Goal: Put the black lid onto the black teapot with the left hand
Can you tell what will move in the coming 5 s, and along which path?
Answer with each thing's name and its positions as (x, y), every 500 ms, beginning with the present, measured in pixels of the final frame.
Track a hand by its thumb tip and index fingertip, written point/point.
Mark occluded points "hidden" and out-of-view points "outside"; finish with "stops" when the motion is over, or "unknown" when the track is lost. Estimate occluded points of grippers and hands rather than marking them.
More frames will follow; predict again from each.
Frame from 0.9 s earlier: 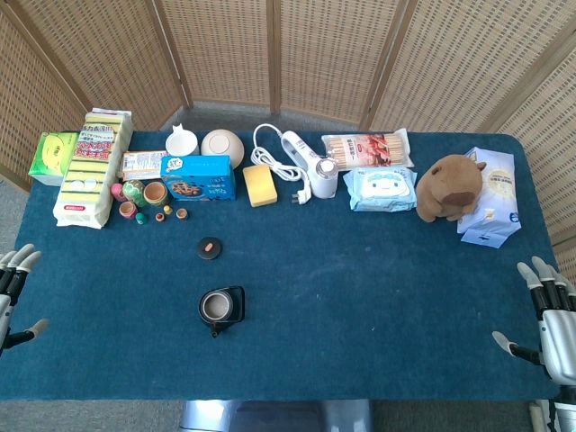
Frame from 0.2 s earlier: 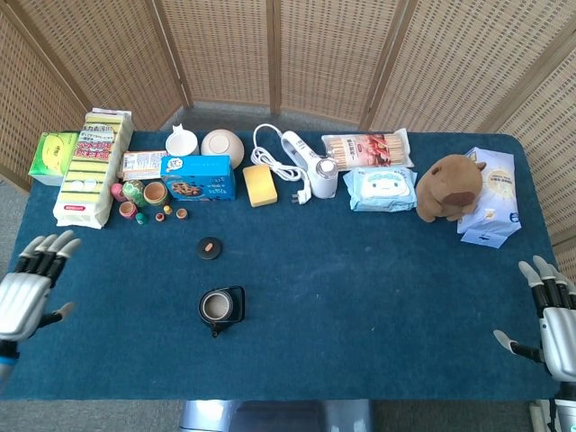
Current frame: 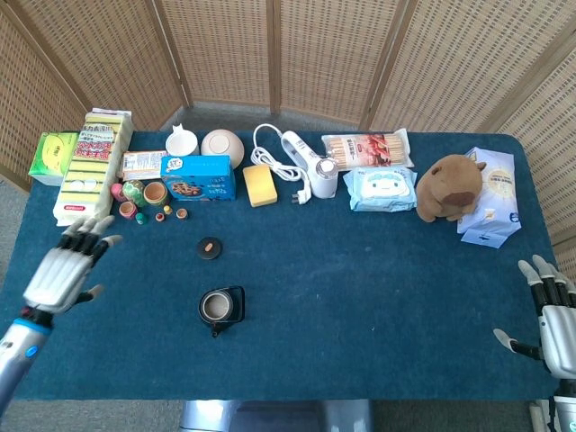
black round lid: (210, 248) (210, 248) (210, 248) (210, 248) (210, 248) (210, 248) (210, 248) hidden (202, 246) (202, 248) (201, 264)
left robot hand: (102, 287)/(121, 238) (150, 261)/(174, 220) (182, 246)/(203, 221) (202, 243)/(216, 227) (208, 245)/(222, 232) (210, 246)/(224, 237) (209, 247)/(220, 239) (206, 246)/(217, 239) (201, 245)/(214, 237) (201, 246)/(214, 237) (201, 266)/(215, 256)
right robot hand: (495, 330)/(520, 262) (502, 324)/(530, 256) (507, 319)/(538, 252) (513, 316)/(546, 250) (515, 315)/(550, 249) (516, 315)/(552, 249) (515, 315)/(551, 249) (514, 315)/(550, 249) (513, 316)/(547, 249) (511, 316)/(544, 250) (508, 318)/(540, 251)

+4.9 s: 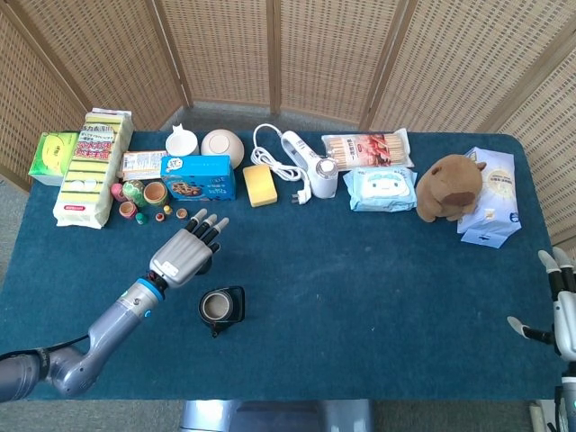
black round lid: (201, 264) hidden hidden (219, 305) stops
left robot hand: (200, 262)/(214, 252) (204, 282)/(219, 273) (211, 296)/(227, 287) (217, 302)/(233, 294) (217, 304)/(234, 295) (216, 303)/(236, 292) (220, 297)/(242, 280) (227, 292)/(250, 275) (233, 290)/(257, 272) (226, 283)/(251, 256) (154, 281)/(178, 225)

